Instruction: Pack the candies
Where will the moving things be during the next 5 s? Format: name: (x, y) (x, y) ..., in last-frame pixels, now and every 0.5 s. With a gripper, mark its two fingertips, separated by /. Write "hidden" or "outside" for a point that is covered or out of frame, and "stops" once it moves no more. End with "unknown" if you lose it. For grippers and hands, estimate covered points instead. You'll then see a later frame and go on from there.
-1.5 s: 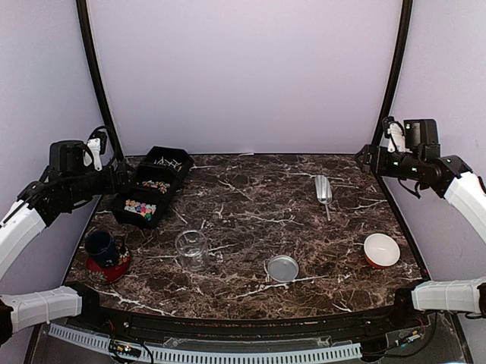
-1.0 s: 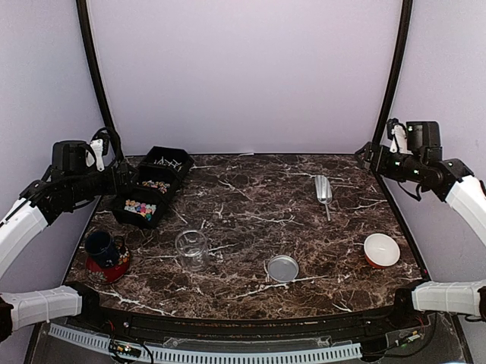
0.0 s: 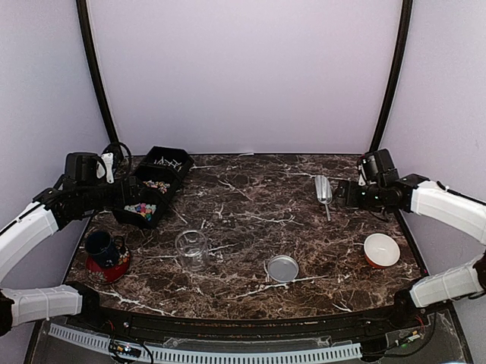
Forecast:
metal scoop: (324, 193) (324, 193) (324, 193) (323, 193) (322, 193) (312, 191) (298, 180) (268, 195) (247, 214) (243, 221) (239, 221)
robot's left gripper: (119, 189)/(145, 187) (117, 189)/(143, 186) (116, 189)/(142, 186) (116, 189)/(142, 186) (116, 189)/(141, 186) (120, 188)/(144, 185) (135, 192)/(157, 191) (162, 190)/(179, 190) (199, 204)/(213, 208) (220, 215)/(228, 218) (225, 217)/(226, 217)
robot's right gripper: (335, 194)/(362, 200) (319, 206)/(346, 207) (316, 210)/(336, 209) (318, 213)/(333, 212) (323, 210)/(324, 210) (316, 212)/(318, 212) (305, 203)/(307, 202) (287, 215)/(288, 213) (271, 229)/(272, 227) (268, 231)/(269, 229) (265, 231)/(266, 229)

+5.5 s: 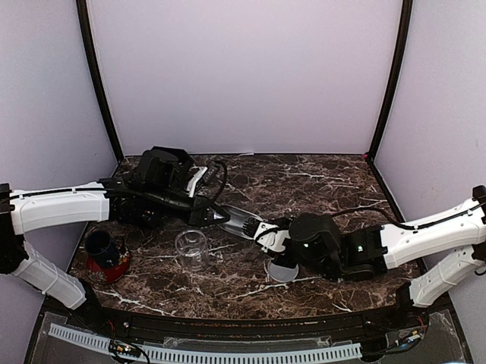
metal scoop: (242, 224) (244, 222) (246, 223) (246, 223) (253, 214) (271, 193) (281, 188) (286, 191) (288, 195) (283, 192) (276, 187)
black three-compartment candy bin: (153, 187) (153, 187) (153, 187) (153, 187) (153, 187) (153, 187) (153, 187) (153, 187) (153, 187) (165, 188) (181, 190)
pastel star candies: hidden hidden hidden hidden hidden (141, 209) (141, 209) (141, 209) (141, 209) (154, 210) (172, 213)
robot's left gripper: (227, 218)/(228, 218) (228, 216)/(229, 216) (230, 217)/(231, 217) (231, 218)/(231, 219) (219, 210)/(226, 212) (162, 173)/(184, 171) (125, 173)/(150, 165) (124, 172)/(146, 167) (126, 181)/(141, 180) (138, 182)/(146, 181) (164, 184)/(167, 184)
robot's right gripper: (263, 237)/(269, 222) (267, 237)/(274, 223) (267, 235)/(272, 223) (267, 234)/(268, 231) (272, 226)/(273, 223) (288, 209)/(290, 207) (298, 204)/(300, 203) (298, 210)/(300, 208) (300, 209)/(302, 207) (296, 209)/(298, 207) (288, 198)/(290, 197)

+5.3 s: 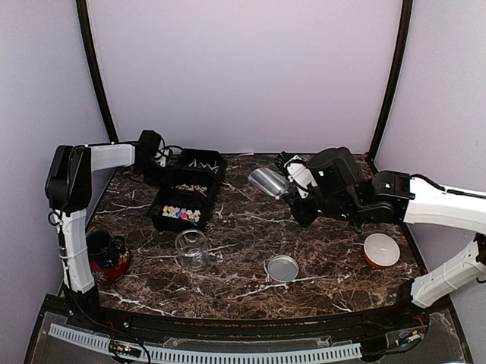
metal scoop: (272, 184) (264, 192) (265, 193) (275, 195) (282, 199) (288, 194) (290, 193) (299, 188) (310, 181) (329, 170) (337, 166)
black three-compartment candy bin: (189, 190) (208, 197) (213, 199) stops
clear plastic jar: (192, 250) (192, 250) (192, 250) (192, 250) (192, 250) (192, 250) (196, 252) (213, 247) (235, 240) (254, 231) (269, 216)
pastel star candies: (181, 214) (195, 220) (199, 221) (199, 221) (199, 221) (199, 221) hidden hidden hidden (199, 221) (199, 221)
robot's left gripper: (171, 185)/(173, 185) (194, 187)/(196, 187) (190, 186)/(203, 188) (163, 173)/(187, 175) (172, 225)/(195, 227) (185, 248)/(210, 253) (202, 248)/(227, 255) (226, 248)/(247, 255) (251, 232)/(272, 241) (263, 222)/(283, 232) (281, 202)/(300, 208)
robot's right gripper: (286, 197)/(288, 195) (277, 201)/(279, 200) (277, 204)/(278, 202) (289, 206)/(291, 204) (296, 209)/(297, 208) (301, 205)/(303, 204) (303, 205)/(304, 203) (305, 204)/(307, 203) (308, 201)/(310, 199) (339, 183)/(341, 182) (349, 178)/(352, 177)

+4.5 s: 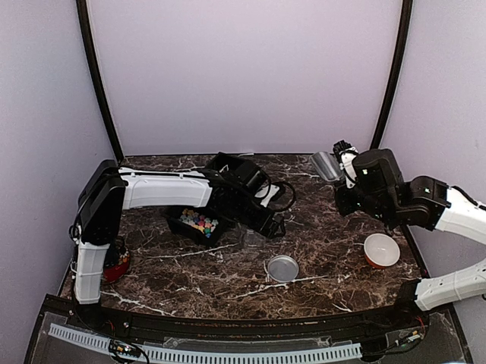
metal scoop: (329, 170) (337, 167) (342, 165) (331, 169) (317, 176) (310, 179) (303, 184) (292, 191) (284, 197) (282, 200) (270, 201)
clear plastic jar: (253, 232) (268, 217) (279, 205) stops
robot's left gripper: (263, 224)/(283, 234) (280, 202)/(299, 209) (285, 187)/(306, 194) (232, 153)/(258, 158) (174, 167)/(197, 170) (177, 182)/(198, 185) (168, 195)/(187, 199) (170, 203)/(186, 206) (178, 203)/(188, 205) (182, 209)/(187, 210) (183, 213)/(186, 214)
robot's right gripper: (336, 184)/(339, 183) (349, 178)/(351, 177) (349, 178)/(351, 177) (340, 182)/(342, 181) (327, 188)/(329, 187) (321, 192)/(323, 191) (316, 195)/(318, 194) (303, 201)/(305, 200) (297, 208)/(298, 206) (295, 210)/(297, 208) (287, 207)/(289, 206)

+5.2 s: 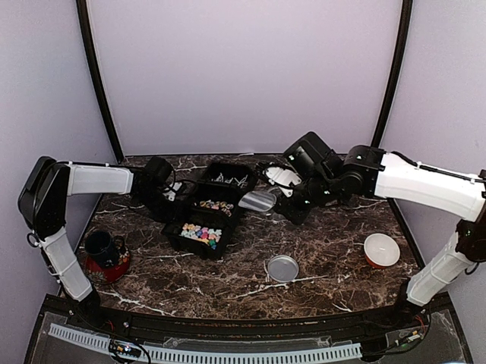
metal scoop: (261, 202) (249, 193) (240, 197) (231, 221) (223, 237) (214, 241) (204, 242) (197, 243) (193, 242) (193, 240) (197, 240)
black three-compartment candy bin: (212, 210) (214, 214) (212, 213) (206, 214) (203, 216) (204, 219) (205, 221) (206, 221) (207, 220) (209, 218) (209, 216)
pastel star candies: (201, 234) (207, 241) (205, 239) (196, 240) (191, 243) (189, 245) (188, 247) (186, 247) (185, 244) (188, 239) (193, 238)
robot's left gripper: (182, 224)/(184, 224) (188, 241)/(190, 240) (187, 236)/(189, 236) (176, 230)/(178, 230) (171, 230)/(174, 230) (178, 224)/(180, 225) (174, 228)/(177, 229) (176, 229)/(178, 230) (173, 229)/(175, 230) stops
robot's right gripper: (276, 210)/(278, 208) (263, 201)/(265, 199) (257, 201)/(258, 199) (245, 230)/(246, 227) (239, 237)/(240, 235) (231, 243)/(232, 241) (218, 248)/(219, 246) (205, 246)/(206, 244) (201, 249)/(202, 248) (206, 249)/(207, 248) (212, 249)/(213, 247)

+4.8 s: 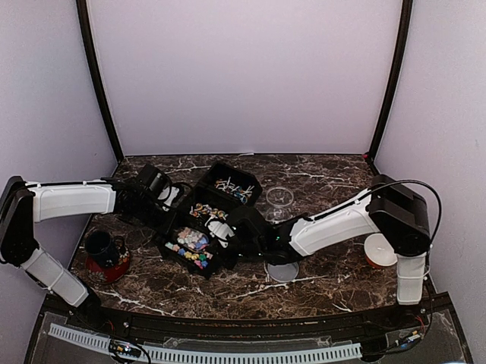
metal scoop: (195, 240) (201, 239) (211, 237) (223, 224) (237, 204) (269, 186) (286, 192) (292, 194) (296, 196) (295, 194) (294, 192)
pastel star candies: (191, 239) (198, 237) (207, 235) (219, 223) (234, 202) (265, 185) (283, 191) (288, 193) stops
robot's right gripper: (209, 249)/(210, 247) (218, 247)/(219, 246) (227, 244)/(228, 242) (238, 234)/(240, 232) (253, 216)/(255, 214) (280, 200)/(281, 198) (296, 204)/(298, 203) (304, 203)/(306, 202) (307, 205)/(309, 204) (306, 205)/(308, 204) (305, 201)/(307, 200)

